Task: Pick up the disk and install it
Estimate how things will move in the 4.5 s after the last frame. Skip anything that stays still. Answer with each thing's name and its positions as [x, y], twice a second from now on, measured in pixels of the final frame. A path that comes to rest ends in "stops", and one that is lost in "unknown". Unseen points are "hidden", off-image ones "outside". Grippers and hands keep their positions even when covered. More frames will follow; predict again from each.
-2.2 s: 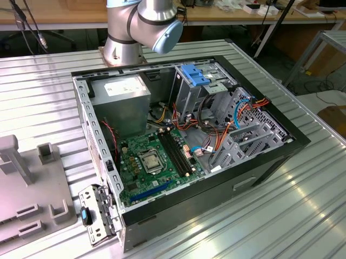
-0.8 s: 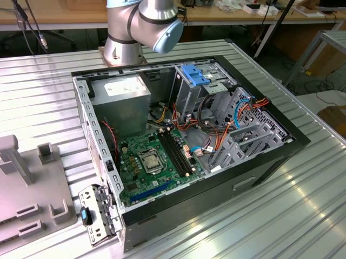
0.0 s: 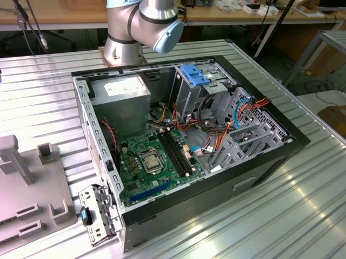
hard disk in blue caddy: [1, 76] [2, 73] [3, 70] [5, 66] [6, 62] [8, 58] [9, 53] [10, 49] [12, 46] [13, 45]

